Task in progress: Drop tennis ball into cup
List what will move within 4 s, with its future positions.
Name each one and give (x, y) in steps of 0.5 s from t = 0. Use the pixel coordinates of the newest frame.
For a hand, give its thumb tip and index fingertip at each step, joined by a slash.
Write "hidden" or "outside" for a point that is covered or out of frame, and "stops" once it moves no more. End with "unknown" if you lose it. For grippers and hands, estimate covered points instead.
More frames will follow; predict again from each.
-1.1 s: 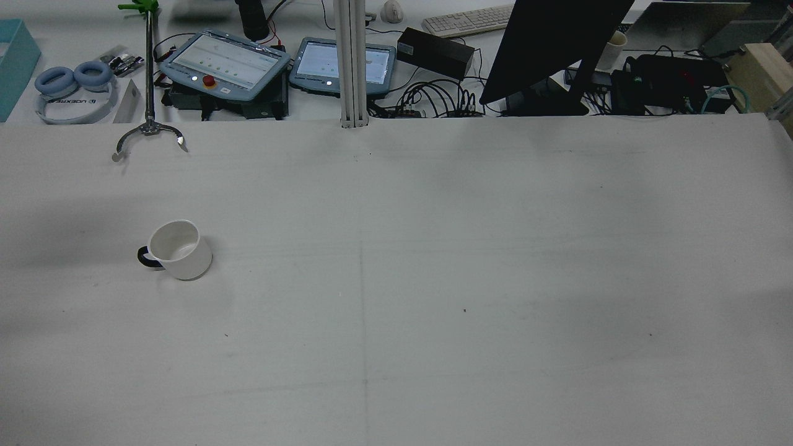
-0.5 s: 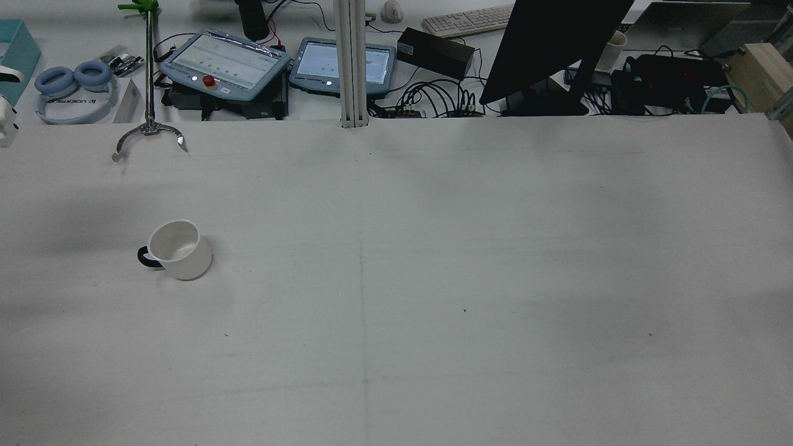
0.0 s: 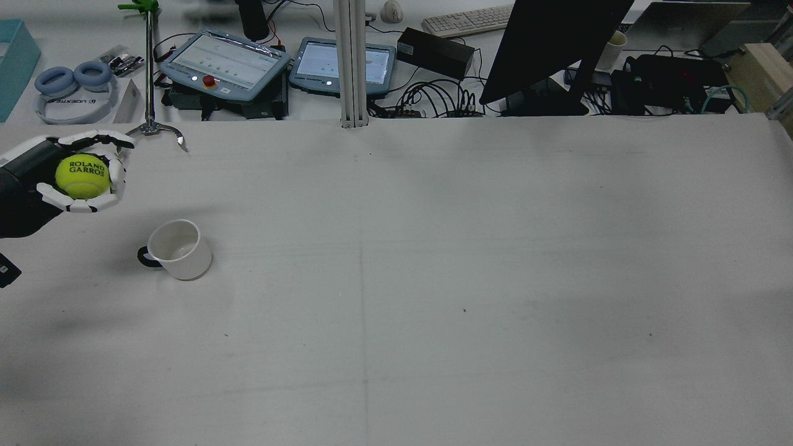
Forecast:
yellow tennis ball: (83, 177) (128, 192) (146, 204) (165, 215) (156, 206) (140, 192) (153, 210) (166, 229) (178, 248)
robot hand: (97, 209)/(134, 146) (140, 222)/(177, 163) (162, 226)/(195, 172) (187, 228)/(214, 179) (180, 218)/(205, 168) (165, 205)/(189, 153) (123, 170)/(148, 119) (80, 135)/(106, 85) (37, 99)/(64, 51)

